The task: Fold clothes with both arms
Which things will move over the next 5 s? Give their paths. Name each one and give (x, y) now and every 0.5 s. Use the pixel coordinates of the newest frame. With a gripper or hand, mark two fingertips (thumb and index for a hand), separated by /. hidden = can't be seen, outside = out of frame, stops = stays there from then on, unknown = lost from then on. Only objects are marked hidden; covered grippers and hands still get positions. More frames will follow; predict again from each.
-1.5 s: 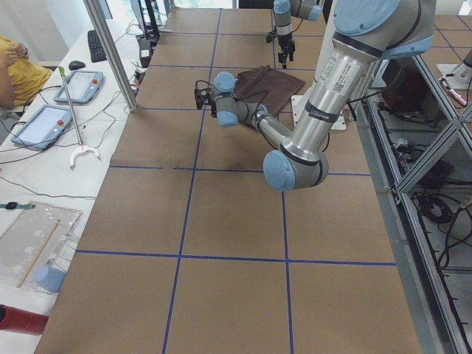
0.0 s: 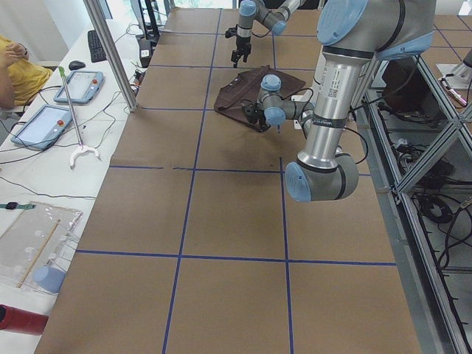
dark brown T-shirt: (259, 97) (259, 97) (259, 97) (259, 97) (259, 97) (257, 97) (249, 99) (241, 102) (231, 105) (220, 108) (211, 111)
human hand on the right: (15, 46)/(11, 49) (15, 47)/(12, 50) (15, 48)/(12, 52) (16, 49)/(13, 53) (16, 49)/(14, 54) stops
robot's left gripper: (260, 131)/(255, 123) (264, 131)/(259, 123) (265, 131)/(260, 123) (263, 131)/(259, 125) (261, 130)/(258, 127) (256, 129)/(255, 128) (242, 128)/(242, 128) (203, 121)/(203, 120) (176, 113)/(176, 112) (163, 114)/(163, 113) (164, 118)/(162, 109)
robot's right gripper: (236, 68)/(244, 63) (236, 70)/(244, 64) (236, 70)/(245, 65) (236, 70)/(244, 65) (236, 70)/(244, 64) (236, 70)/(244, 65) (236, 70)/(244, 64) (235, 70)/(243, 64) (232, 70)/(241, 65) (231, 71)/(239, 66) (235, 82)/(242, 76)

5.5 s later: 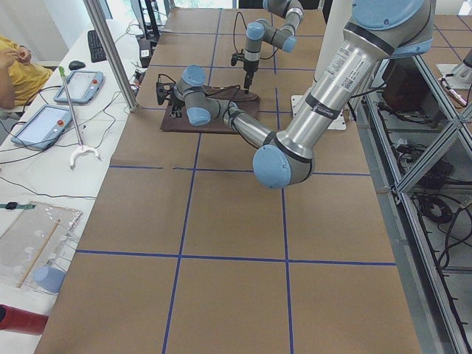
human hand on the left: (13, 50)/(18, 54) (12, 49)/(17, 53) (11, 49)/(17, 52) (11, 49)/(17, 52) (14, 50)/(21, 52) (18, 52)/(25, 53) (21, 53)/(28, 54) (22, 51)/(30, 53) (22, 50)/(29, 53) (20, 50)/(27, 54) (19, 50)/(25, 53)
human hand on the right: (19, 50)/(18, 58) (17, 49)/(16, 56) (17, 49)/(15, 56) (17, 49)/(15, 56) (18, 49)/(15, 54) (19, 48)/(15, 52) stops
robot's left gripper: (171, 116)/(170, 106) (173, 120)/(172, 110) (173, 119)/(172, 108) (174, 119)/(173, 108) (174, 119)/(173, 108) (176, 117)/(174, 107) (177, 118)/(175, 107) (177, 117)/(176, 106) (178, 117)/(177, 105) (180, 116)/(178, 105) (183, 115)/(181, 104)
robot's right gripper: (247, 94)/(250, 85) (254, 99)/(255, 89) (256, 100)/(255, 89) (255, 99)/(254, 88) (254, 89)/(252, 78) (250, 88)/(249, 77) (247, 96)/(254, 88) (249, 99)/(257, 94) (251, 99)/(257, 95) (254, 97)/(254, 97) (255, 96)/(255, 96)

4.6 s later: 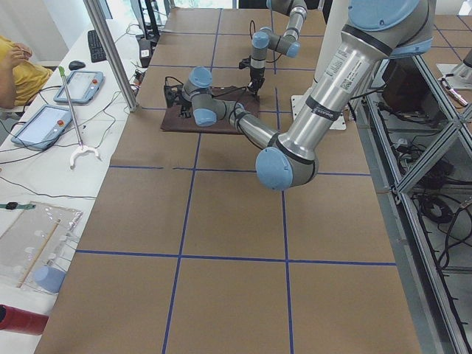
dark brown T-shirt: (211, 111) (213, 110) (214, 109) (216, 108) (216, 108) (216, 108) (219, 108) (223, 108) (227, 107) stops
human hand on the left: (20, 50)/(27, 54) (18, 50)/(25, 53) (17, 50)/(23, 52) (15, 49)/(22, 52) (9, 52)/(14, 56) (4, 56)/(6, 61) (4, 57)/(7, 62) (8, 56)/(12, 62) (12, 56)/(17, 61) (14, 58)/(20, 64) (15, 62)/(21, 69)
human hand on the right: (18, 46)/(14, 49) (19, 46)/(17, 51) (20, 46)/(21, 52) (21, 46)/(24, 54) (21, 48)/(25, 56) (21, 49)/(26, 57) stops
robot's left gripper: (180, 116)/(178, 105) (189, 113)/(186, 102) (225, 113)/(221, 103) (252, 124)/(247, 115) (259, 130)/(254, 121) (262, 131)/(257, 123) (264, 132)/(260, 125) (262, 128)/(261, 128) (265, 116)/(265, 116) (276, 100)/(276, 100) (254, 95)/(254, 95)
robot's right gripper: (254, 97)/(255, 97) (255, 94)/(255, 94) (257, 90)/(257, 89) (257, 89)/(258, 89) (257, 89)/(258, 89) (257, 89)/(258, 89) (258, 89)/(258, 89) (258, 89)/(258, 88) (263, 87)/(264, 87) (277, 75)/(278, 75) (255, 69)/(255, 69)

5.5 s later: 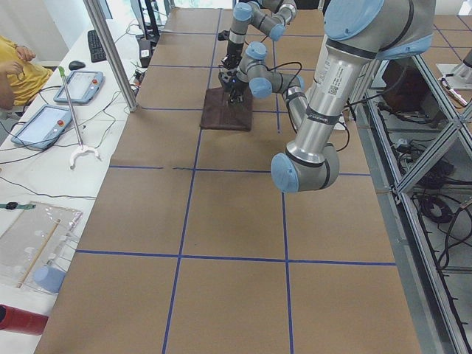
human hand on the left: (16, 66)/(21, 74) (10, 63)/(15, 70) (5, 61)/(8, 66) (3, 60)/(6, 64) (6, 61)/(11, 65) (9, 63)/(15, 65) (8, 61)/(15, 62) (7, 59)/(14, 60) (6, 56)/(11, 60) (4, 58)/(8, 62) (2, 59)/(6, 64)
robot's left gripper: (228, 103)/(228, 102) (192, 121)/(190, 116) (191, 126)/(188, 111) (194, 143)/(198, 127) (182, 174)/(193, 156) (174, 200)/(186, 179) (184, 218)/(194, 195) (188, 244)/(200, 221) (199, 254)/(208, 230) (208, 247)/(214, 221) (201, 239)/(207, 214)
robot's right gripper: (228, 75)/(229, 75) (194, 84)/(198, 83) (182, 73)/(193, 68) (189, 49)/(195, 43) (203, 24)/(204, 18) (217, 11)/(218, 5) (227, 12)/(227, 6) (235, 14)/(233, 8) stops

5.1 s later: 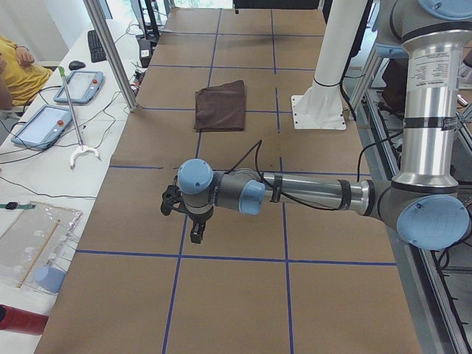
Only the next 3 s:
human hand on the left: (1, 59)/(5, 64) (8, 57)/(13, 61) (14, 54)/(21, 58) (17, 52)/(24, 56) (15, 51)/(22, 55) (13, 50)/(19, 53) (12, 49)/(18, 52)
human hand on the right: (19, 54)/(22, 65) (19, 53)/(20, 62) (19, 52)/(17, 59) stops

